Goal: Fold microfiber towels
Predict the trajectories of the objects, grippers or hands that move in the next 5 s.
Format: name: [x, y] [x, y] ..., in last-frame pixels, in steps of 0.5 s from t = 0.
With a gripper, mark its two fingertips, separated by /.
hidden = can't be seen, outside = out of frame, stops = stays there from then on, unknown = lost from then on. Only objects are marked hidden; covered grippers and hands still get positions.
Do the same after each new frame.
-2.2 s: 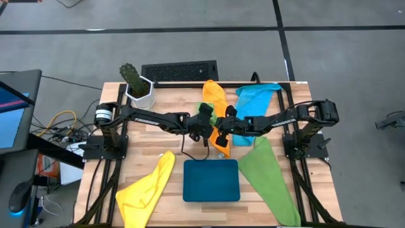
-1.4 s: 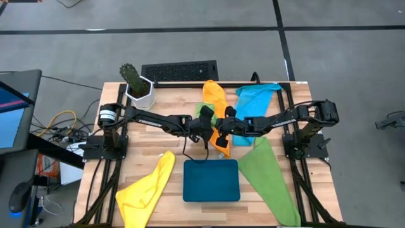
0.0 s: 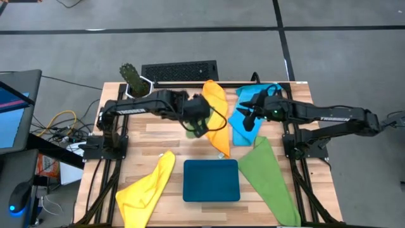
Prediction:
folded green towel: [197, 125] [195, 152] [205, 166] [225, 174] [224, 173] [224, 172] [221, 173] [211, 171] [200, 169] [192, 171] [196, 169]
robot's left gripper: [200, 116]/[200, 116] [192, 151]/[192, 151] [205, 163]/[205, 163] [232, 168]/[232, 168] [222, 172]/[222, 172] [225, 169]/[225, 169] [220, 169]/[220, 169] [213, 165]/[213, 165] [191, 170]/[191, 170] [186, 168]/[186, 168] [195, 166]/[195, 166]
robot's right gripper: [237, 109]/[240, 104] [233, 123]/[236, 119] [231, 142]/[233, 138] [236, 146]/[237, 142] [238, 146]/[238, 142] [238, 147]/[238, 142] [238, 147]/[238, 142] [238, 149]/[239, 144] [240, 153]/[240, 148] [240, 155]/[240, 150] [243, 161]/[243, 156]

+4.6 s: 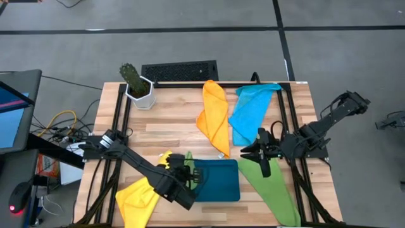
folded green towel: [190, 171] [197, 168] [199, 167] [193, 169] [190, 166] [194, 165] [200, 164] [205, 166] [205, 171] [205, 175] [220, 177]
robot's left gripper: [187, 167]/[187, 167] [196, 165]/[196, 165] [198, 163]/[198, 163] [191, 165]/[191, 165] [190, 162]/[190, 162] [191, 159]/[191, 159] [202, 160]/[202, 160] [206, 167]/[206, 167] [203, 173]/[203, 173] [205, 176]/[205, 176] [223, 176]/[223, 176]
robot's right gripper: [241, 156]/[241, 151] [243, 165]/[242, 160] [218, 178]/[218, 175] [205, 171]/[205, 171] [198, 168]/[198, 168] [197, 170]/[198, 169] [198, 170]/[198, 170] [197, 170]/[198, 169] [202, 172]/[203, 171] [222, 171]/[222, 170] [237, 161]/[237, 160]

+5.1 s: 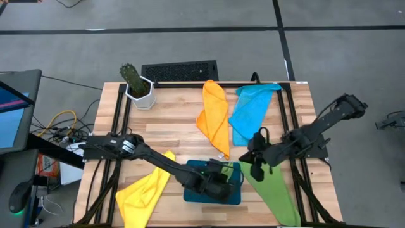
folded green towel: [223, 177] [227, 179] [230, 177] [222, 179] [213, 181] [206, 183] stops
robot's left gripper: [228, 176]/[228, 176] [245, 179]/[245, 179] [239, 172]/[239, 172] [225, 175]/[226, 175] [203, 177]/[203, 177] [192, 179]/[192, 179] [192, 178]/[193, 178] [189, 176]/[196, 175] [188, 170]/[198, 171] [183, 165]/[194, 167] [181, 166]/[193, 169]
robot's right gripper: [239, 160]/[239, 159] [244, 161]/[244, 160] [244, 161]/[244, 160] [243, 164]/[243, 163] [232, 177]/[232, 176] [221, 183]/[221, 182] [213, 183]/[213, 183] [211, 181]/[211, 180] [208, 180]/[208, 179] [209, 183]/[209, 182] [206, 180]/[206, 179]

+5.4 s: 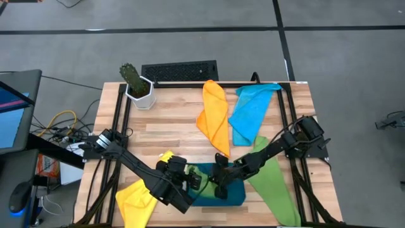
folded green towel: [204, 182] [206, 185] [206, 186] [210, 185] [214, 185] [218, 184] [221, 184] [218, 183] [211, 182] [212, 180] [213, 178]
teal plastic tray: [216, 184] [217, 187] [218, 187] [222, 187] [226, 186] [226, 185] [226, 185] [223, 184] [218, 184] [220, 181] [221, 179]
robot's left gripper: [181, 165]/[193, 170] [176, 162]/[187, 167] [173, 161]/[184, 167] [173, 161]/[184, 168] [175, 161]/[185, 169] [205, 173]/[213, 183] [205, 177]/[210, 188] [204, 176]/[209, 185] [189, 180]/[193, 188] [201, 186]/[204, 196] [198, 187]/[199, 192]
robot's right gripper: [210, 181]/[210, 180] [209, 184]/[209, 184] [209, 187]/[209, 186] [213, 188]/[212, 188] [232, 181]/[232, 181] [242, 178]/[242, 177] [245, 187]/[245, 184] [225, 190]/[225, 187] [222, 190]/[221, 188] [227, 188]/[227, 187] [234, 184]/[234, 183]

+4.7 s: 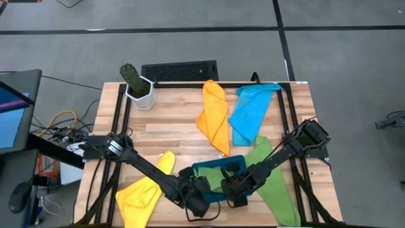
folded green towel: [212, 179] [216, 178] [220, 177] [221, 178] [219, 178] [217, 179] [217, 180] [218, 180] [218, 180] [217, 180] [214, 179]
robot's left gripper: [199, 186]/[202, 194] [197, 188]/[198, 191] [195, 186]/[196, 189] [188, 182]/[189, 184] [184, 184]/[185, 186] [183, 181]/[184, 184] [184, 180]/[185, 182] [193, 181]/[195, 183] [214, 181]/[214, 182] [202, 179]/[202, 179] [197, 171]/[197, 171]
robot's right gripper: [229, 186]/[229, 185] [240, 179]/[240, 178] [213, 182]/[213, 181] [207, 178]/[206, 172] [207, 173]/[207, 169] [204, 188]/[204, 187] [205, 189]/[204, 185] [210, 182]/[209, 175] [224, 180]/[223, 175] [225, 179]/[224, 174] [222, 174]/[222, 170]

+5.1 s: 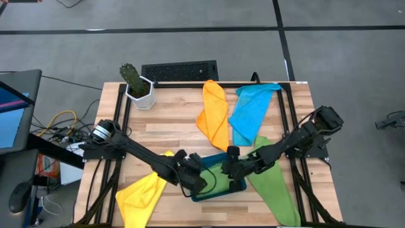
orange towel: [215, 118] [215, 118] [215, 118] [215, 118] [215, 118] [215, 118] [215, 118] [210, 116] [205, 107] [205, 99] [204, 101]
robot's left gripper: [200, 169]/[200, 169] [203, 175]/[203, 175] [202, 169]/[202, 169] [192, 126]/[195, 130] [189, 102]/[194, 106] [194, 111]/[199, 116] [195, 119]/[200, 123] [205, 112]/[205, 112] [209, 79]/[209, 79] [208, 73]/[208, 73] [207, 74]/[207, 74]
robot's right gripper: [221, 172]/[221, 168] [223, 174]/[223, 169] [223, 161]/[223, 157] [223, 131]/[226, 123] [230, 106]/[235, 101] [231, 105]/[236, 100] [231, 105]/[235, 99] [226, 113]/[229, 108] [220, 108]/[222, 102] [210, 114]/[214, 106] [207, 114]/[212, 106]

